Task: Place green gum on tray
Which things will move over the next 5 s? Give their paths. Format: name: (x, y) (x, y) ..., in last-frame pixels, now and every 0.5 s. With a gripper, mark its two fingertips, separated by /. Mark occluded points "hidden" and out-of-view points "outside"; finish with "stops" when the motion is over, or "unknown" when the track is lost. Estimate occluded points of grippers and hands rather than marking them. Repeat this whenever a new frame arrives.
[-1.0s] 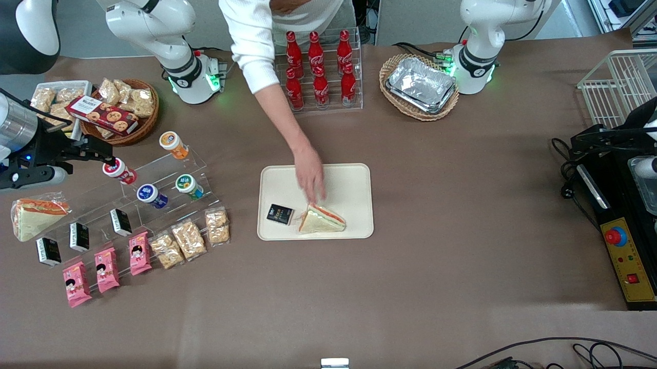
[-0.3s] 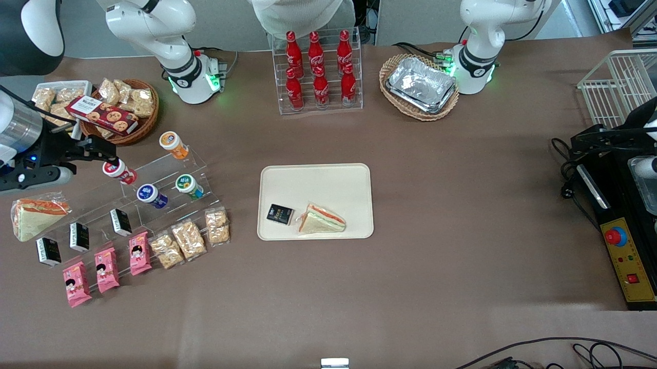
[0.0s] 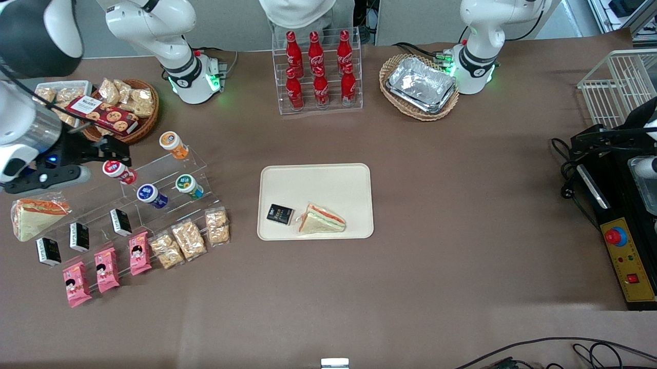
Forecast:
green gum bottle: (189, 186) (189, 186) (189, 186) (189, 186) (189, 186) (189, 186) (189, 186) (186, 181) (181, 170) (205, 167) (262, 170)
gripper: (92, 173)/(130, 163) (125, 175)/(159, 165) (147, 182)/(177, 173) (165, 185)/(193, 177) (173, 184)/(201, 177) (178, 186)/(203, 179) (183, 186)/(200, 181) (176, 185)/(193, 181) (153, 173)/(174, 168) (201, 150)/(222, 149) (259, 161)/(277, 161)

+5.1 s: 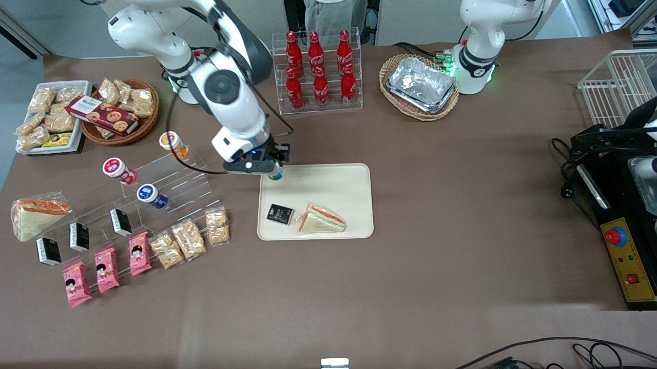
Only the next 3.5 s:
green gum bottle: (273, 170) (287, 178) (292, 180) stops
gripper: (264, 163)/(282, 164) (277, 173)/(293, 174) (285, 176)/(300, 177) (278, 176)/(303, 178) (277, 172)/(303, 175) (265, 140)/(298, 142) (202, 145)/(240, 142) (101, 176)/(139, 166)

